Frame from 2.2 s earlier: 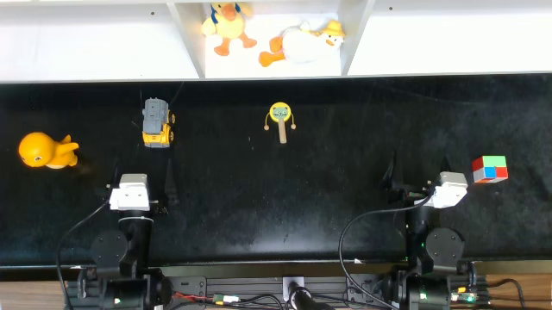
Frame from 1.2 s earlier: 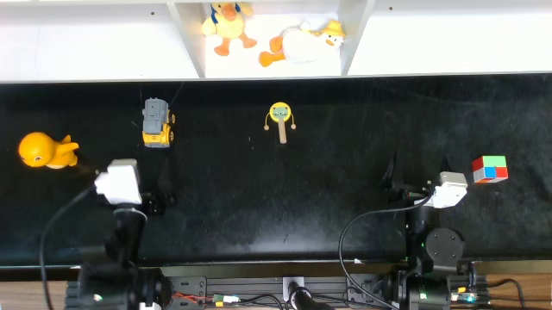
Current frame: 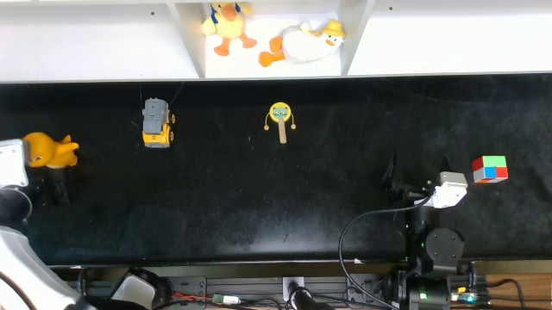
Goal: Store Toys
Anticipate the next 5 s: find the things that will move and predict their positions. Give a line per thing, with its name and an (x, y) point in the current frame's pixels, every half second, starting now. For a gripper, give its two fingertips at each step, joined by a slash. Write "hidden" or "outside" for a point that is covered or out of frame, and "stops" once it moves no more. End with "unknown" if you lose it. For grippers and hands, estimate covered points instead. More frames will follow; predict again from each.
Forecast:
orange dinosaur toy: (48, 151) (48, 151) (46, 151) (44, 148) (48, 125) (56, 82) (43, 63) (49, 60) (51, 56) (52, 54) (53, 52)
left gripper: (9, 164)/(58, 164) (8, 159)/(49, 159) (11, 155)/(42, 154) (11, 150)/(35, 149) (12, 128)/(36, 126) (23, 84)/(45, 79) (13, 60)/(33, 53) (21, 55)/(41, 48) (29, 50)/(48, 43) (29, 47)/(48, 40) (30, 45)/(49, 38)

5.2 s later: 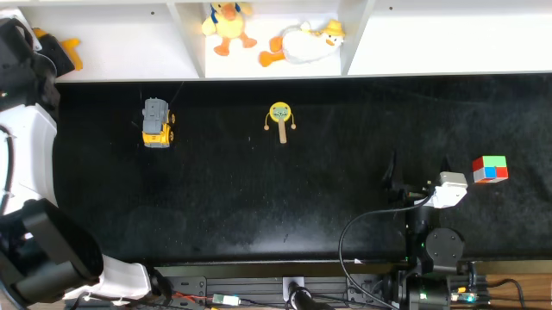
grey and yellow toy truck: (158, 123) (158, 123) (158, 123) (158, 123) (158, 123) (158, 123) (158, 121) (151, 120) (146, 95) (151, 63) (154, 43)
left gripper: (30, 44)/(49, 37) (29, 50)/(58, 37) (28, 57)/(67, 38) (84, 117)/(129, 107) (116, 132)/(163, 127) (129, 123)/(172, 118) (141, 121)/(166, 118) (134, 119)/(159, 116) (127, 93)/(155, 90) (126, 60)/(163, 56) (121, 62)/(166, 58)

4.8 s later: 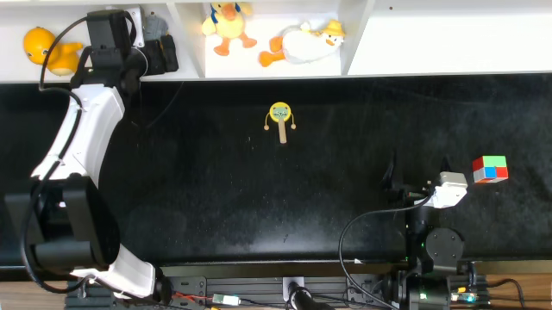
left gripper: (125, 40)/(168, 36) (115, 94)/(163, 90) (126, 143)/(177, 143) (128, 154)/(180, 156) stops
right gripper: (395, 151)/(446, 155) (395, 151)/(446, 155) (395, 151)/(446, 155) (394, 151)/(445, 156) (392, 151)/(443, 156) (383, 153)/(433, 160) (325, 154)/(373, 162) (272, 138)/(317, 143) (264, 134)/(302, 136) (267, 133)/(297, 133) (275, 133)/(289, 133)

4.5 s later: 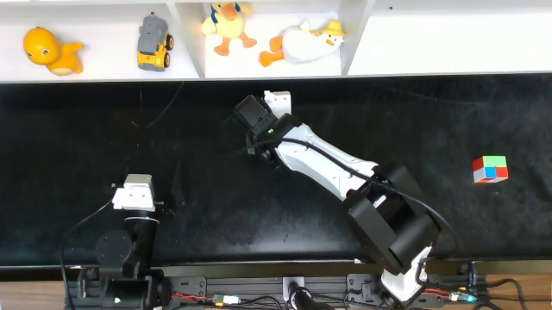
yellow rattle drum: hidden hidden hidden (403, 56) hidden hidden hidden (379, 39) stops
right gripper: (267, 133)/(297, 133) (275, 133)/(289, 133) (313, 134)/(321, 134) (374, 100)/(382, 100) (390, 69)/(405, 68) (374, 56)/(402, 54) (371, 76)/(408, 73) (372, 105)/(417, 102) (384, 151)/(430, 149) (459, 171)/(504, 177) (476, 173)/(514, 179)

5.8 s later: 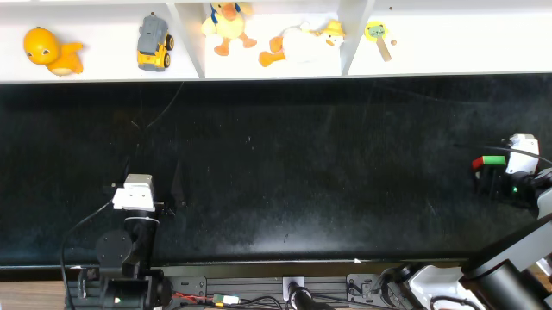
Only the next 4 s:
multicoloured puzzle cube: (490, 169) (496, 128) (502, 87) (489, 69) (472, 57) (459, 47) stops
right gripper: (480, 170)/(505, 173) (486, 130)/(510, 133) (491, 90)/(516, 93) (479, 71)/(505, 74) (462, 59)/(489, 60) (445, 57)/(476, 59) (423, 103)/(470, 109) (391, 143)/(442, 148) (386, 152)/(438, 155)

